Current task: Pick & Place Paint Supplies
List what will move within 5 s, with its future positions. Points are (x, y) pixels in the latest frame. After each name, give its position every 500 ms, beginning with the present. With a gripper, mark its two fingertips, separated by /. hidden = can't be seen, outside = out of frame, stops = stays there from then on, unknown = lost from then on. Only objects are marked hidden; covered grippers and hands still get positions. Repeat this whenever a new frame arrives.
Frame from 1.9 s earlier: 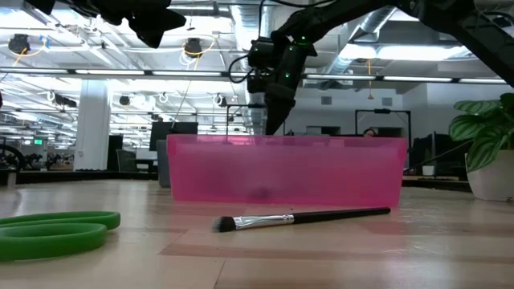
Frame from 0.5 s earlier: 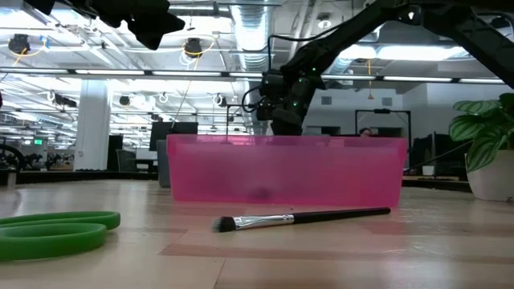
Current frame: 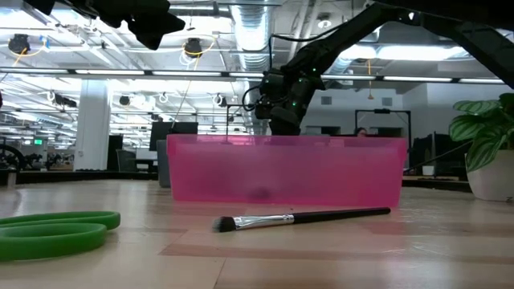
purple paint bottle with white cap: hidden hidden hidden (256, 28) hidden hidden hidden (229, 11) stops
robot's left gripper: (183, 24)/(168, 9) (183, 24)/(168, 9) (188, 28)/(176, 17) (227, 40)/(218, 42) outside (237, 1)/outside (236, 4)/outside (237, 7)/outside (238, 9)/outside (238, 8)/outside (238, 17)/(239, 9)
robot's right gripper: (268, 158)/(270, 162) (269, 159)/(269, 161) (270, 95)/(270, 100) outside outside outside outside outside outside outside outside

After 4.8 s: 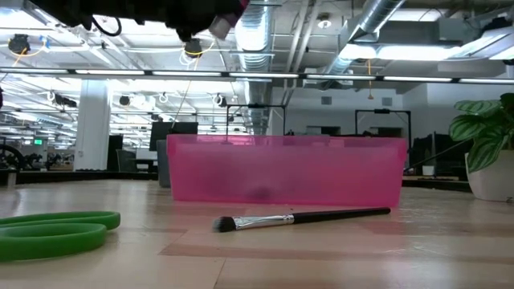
robot's left gripper: (238, 12)/(239, 5) outside outside outside outside outside outside outside outside outside outside

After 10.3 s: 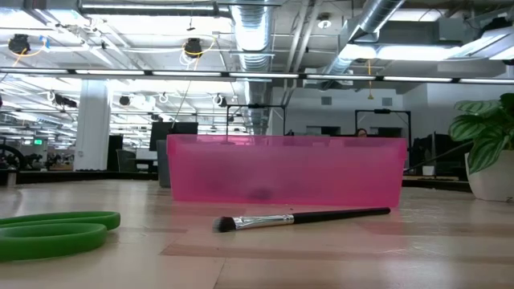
purple paint bottle with white cap: hidden hidden (310, 18) (320, 59) (329, 66) (355, 64) (423, 103) (454, 137) (452, 145) (453, 144) (447, 144)
robot's left gripper: outside outside (211, 6)/outside stops
robot's right gripper: outside outside outside (312, 31)/(317, 35) (315, 46)/(319, 52) (334, 22)/(334, 36) (376, 7)/(366, 35) (409, 73)/(391, 91) (423, 17)/(383, 66) (467, 9)/(409, 62) (496, 55)/(422, 98)

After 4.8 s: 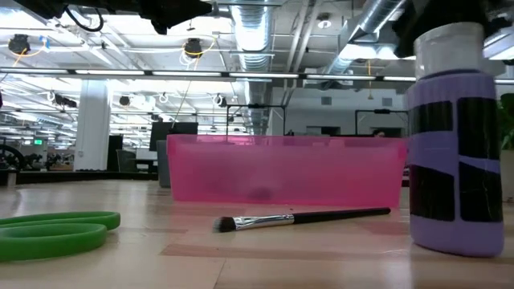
purple paint bottle with white cap: (454, 144) (440, 144) (439, 144) (439, 144) (439, 144) (446, 144) (448, 144) (449, 144) (448, 135) (365, 75) (309, 89)
robot's right gripper: outside/(403, 58) (492, 67)/(420, 106) (460, 63)/(402, 99) (443, 49)/(397, 85) (457, 39)/(418, 69) (460, 37)/(418, 70) (464, 37)/(416, 73) (472, 51)/(420, 83) (459, 54)/(425, 75) outside/(354, 14) (304, 61)/(308, 64)

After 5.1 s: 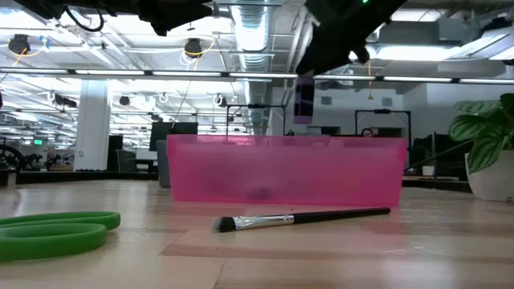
purple paint bottle with white cap: (304, 98) (310, 113) (315, 128) (320, 140) hidden hidden hidden hidden hidden hidden hidden
robot's left gripper: (211, 9)/outside (211, 11)/outside (212, 14)/(213, 2) (212, 15)/(213, 3) (212, 16)/(213, 4) (212, 16)/(213, 4) (212, 16)/(213, 4) (212, 16)/(213, 5) (211, 23)/(212, 13) (212, 18)/(210, 7) outside
robot's right gripper: (300, 72)/(305, 74) (296, 111)/(305, 112) (313, 112)/(322, 113) (312, 125)/(321, 126) (311, 138)/(320, 139) (310, 141)/(319, 142) (305, 140)/(325, 141) (305, 131)/(322, 132) (302, 109)/(315, 107) outside outside

